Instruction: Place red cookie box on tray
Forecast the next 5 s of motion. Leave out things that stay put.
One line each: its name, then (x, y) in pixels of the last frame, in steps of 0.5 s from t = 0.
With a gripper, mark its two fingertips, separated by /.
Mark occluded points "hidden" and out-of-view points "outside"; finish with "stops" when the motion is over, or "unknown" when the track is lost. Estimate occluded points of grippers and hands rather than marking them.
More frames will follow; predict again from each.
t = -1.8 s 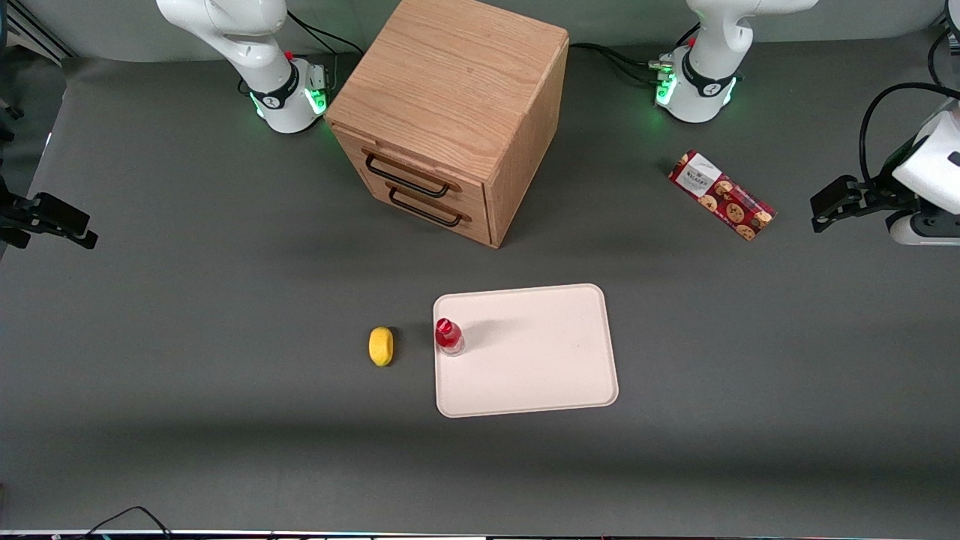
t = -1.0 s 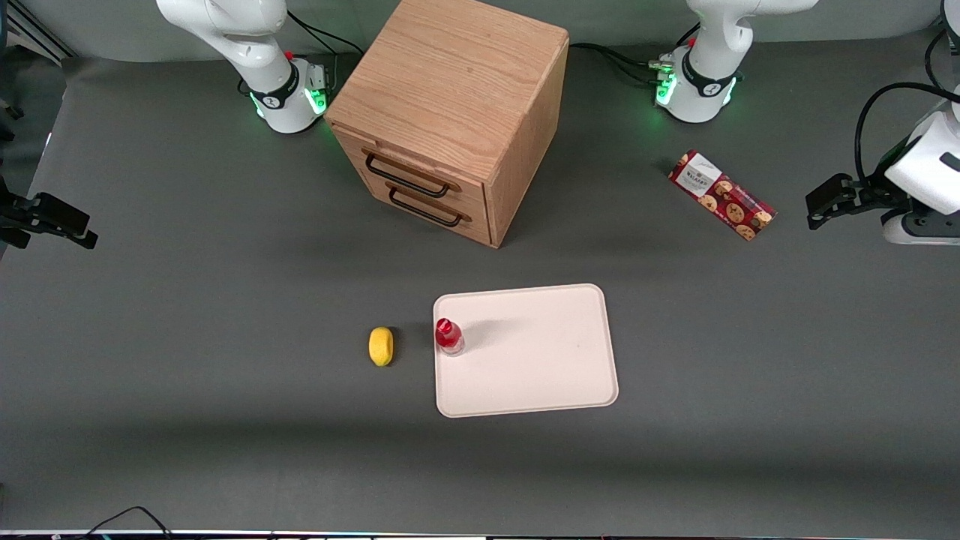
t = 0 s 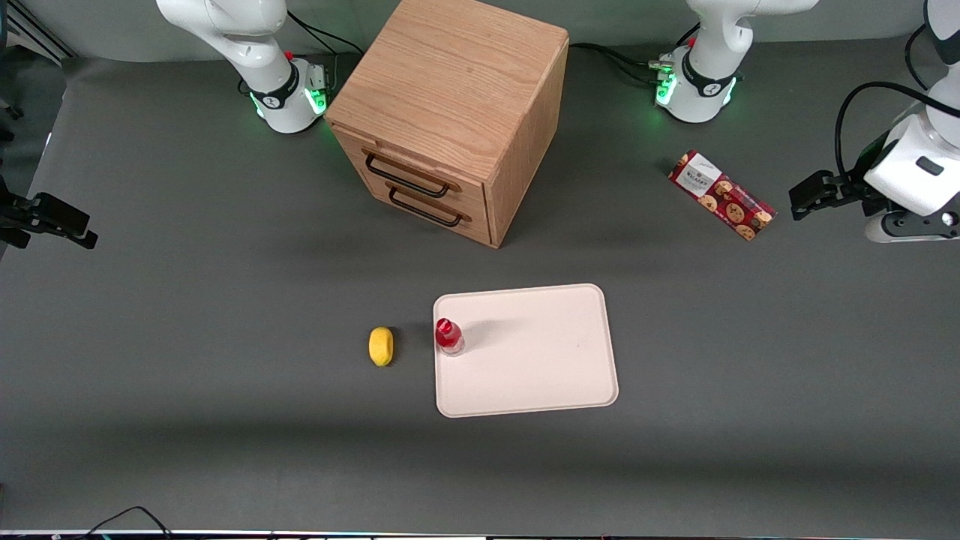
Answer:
red cookie box: (722, 195) (722, 195) (722, 195) (722, 195) (722, 195) (722, 195) (722, 195) (723, 194) (726, 195) (744, 200) (797, 201)
gripper: (798, 214)/(863, 210) (785, 211)/(844, 199) (770, 203)/(817, 185) (743, 192)/(782, 175) (728, 186)/(761, 168) (720, 193)/(752, 176) (713, 198)/(744, 181) (712, 195)/(735, 182) (721, 191)/(723, 189) (738, 199)/(740, 198) (791, 196)/(793, 196)

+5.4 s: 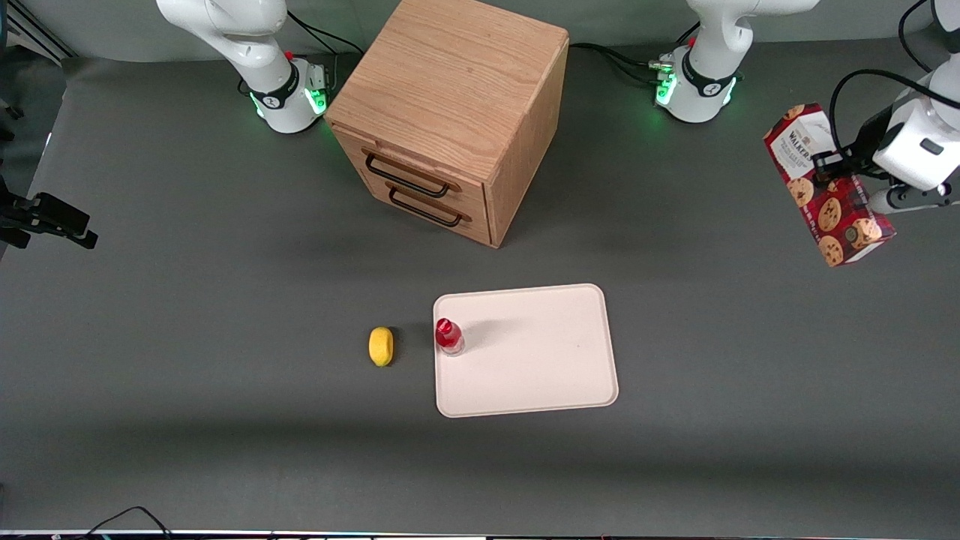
red cookie box: (828, 185) (752, 238) (653, 286) (608, 319) (598, 330) (591, 339) stops
gripper: (817, 181)/(820, 181) (742, 233)/(745, 232) (640, 286)/(643, 285) (598, 317)/(601, 317) (589, 331)/(592, 331) (587, 336)/(594, 336) (575, 338)/(613, 337) (582, 339)/(627, 337) (694, 243)/(759, 239) (822, 215)/(889, 211) (832, 226)/(897, 223)

